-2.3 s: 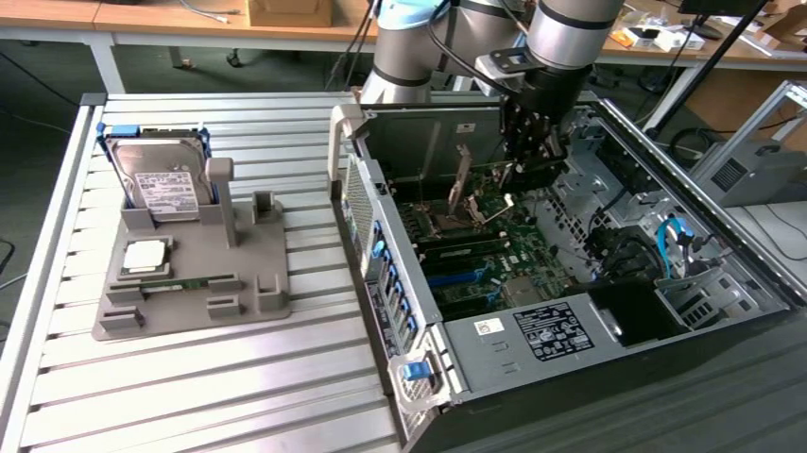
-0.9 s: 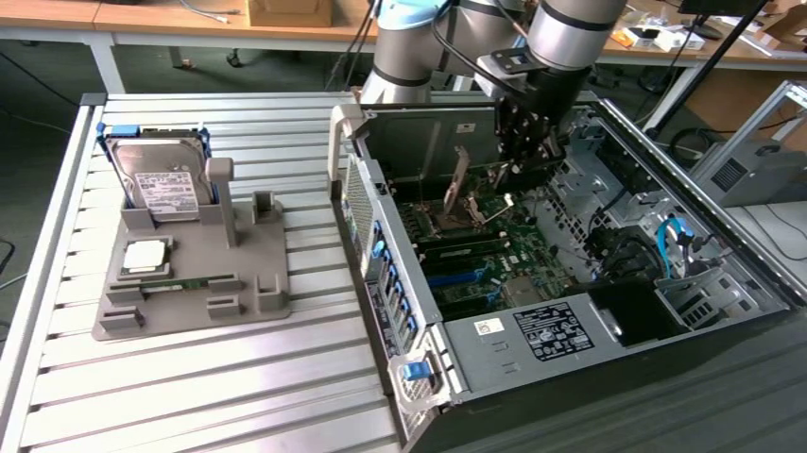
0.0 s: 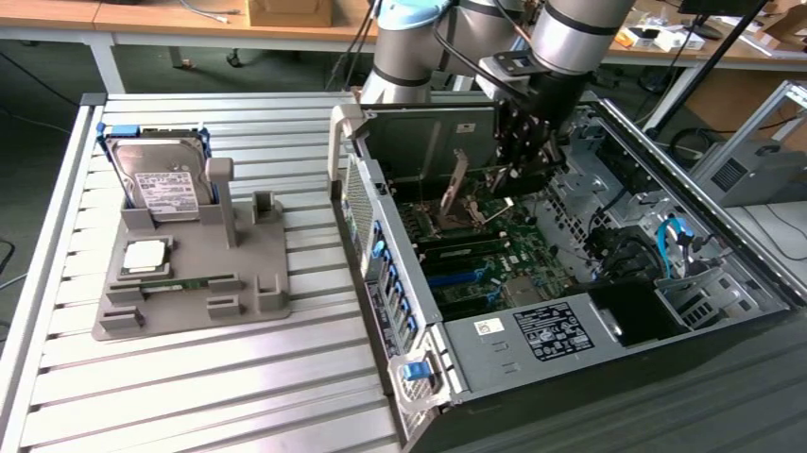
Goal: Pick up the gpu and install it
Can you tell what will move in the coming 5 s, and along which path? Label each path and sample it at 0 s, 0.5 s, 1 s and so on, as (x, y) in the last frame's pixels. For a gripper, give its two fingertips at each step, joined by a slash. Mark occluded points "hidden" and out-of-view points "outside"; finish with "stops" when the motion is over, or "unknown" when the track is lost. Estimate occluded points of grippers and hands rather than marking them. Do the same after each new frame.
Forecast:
graphics card: (501, 181) (499, 187) (498, 190) (498, 191) (498, 192) (498, 193) (498, 194) (498, 195) (498, 198) (499, 201) (500, 204)
gripper: (500, 173)/(506, 182) (499, 178)/(505, 188) (499, 186)/(505, 196) (497, 187)/(504, 196) (496, 187)/(502, 196) (496, 187)/(502, 197) (497, 187)/(502, 197) (498, 191)/(504, 201) (500, 194)/(506, 204) stops

